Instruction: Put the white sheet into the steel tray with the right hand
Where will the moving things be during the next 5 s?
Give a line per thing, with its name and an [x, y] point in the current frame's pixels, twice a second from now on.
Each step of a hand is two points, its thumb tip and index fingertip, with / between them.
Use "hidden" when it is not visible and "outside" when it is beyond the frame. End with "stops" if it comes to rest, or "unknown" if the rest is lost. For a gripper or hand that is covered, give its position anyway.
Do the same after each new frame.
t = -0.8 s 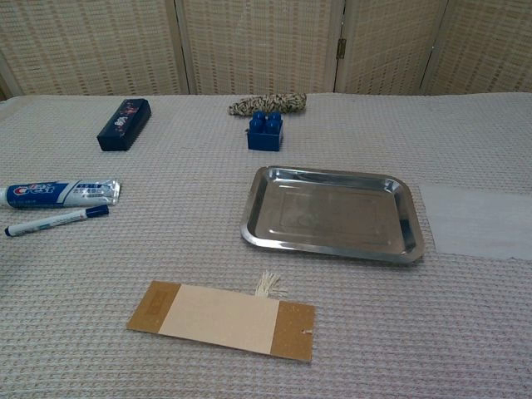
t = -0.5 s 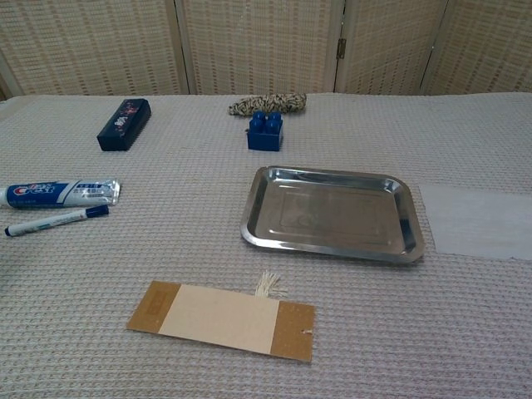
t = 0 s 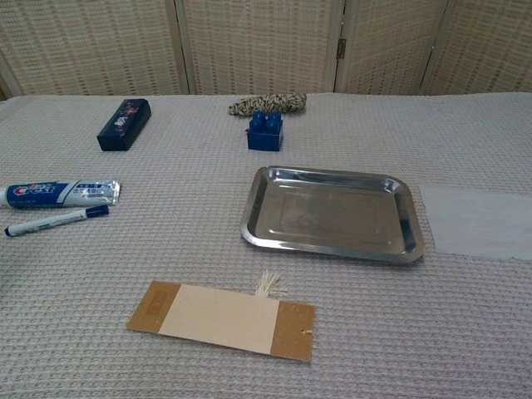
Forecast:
white sheet: [500, 224] [500, 224] [500, 224] [500, 224] [495, 216] [485, 161] [462, 107] [379, 143] [317, 201] [330, 210] [345, 211]
right robot hand: outside outside outside outside [530, 236]/[527, 227] [529, 163]/[529, 155] [506, 93]/[508, 85] [408, 140]/[406, 131] [355, 203]/[352, 199] [367, 212]/[364, 208] [379, 217]/[376, 212]

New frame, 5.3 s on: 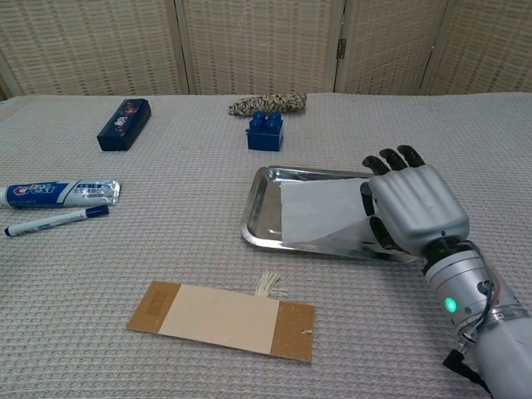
white sheet: [342, 208] [332, 206] stops
right robot hand: [373, 218]/[370, 214] [357, 219]/[332, 156] [356, 245]/[324, 191] [367, 225]/[331, 172] [360, 230]/[326, 182] [370, 226]/[333, 175] [359, 204]/[322, 145] [379, 247]/[333, 201] [327, 262]/[289, 222] [311, 270]/[278, 232] [314, 258]/[281, 216]

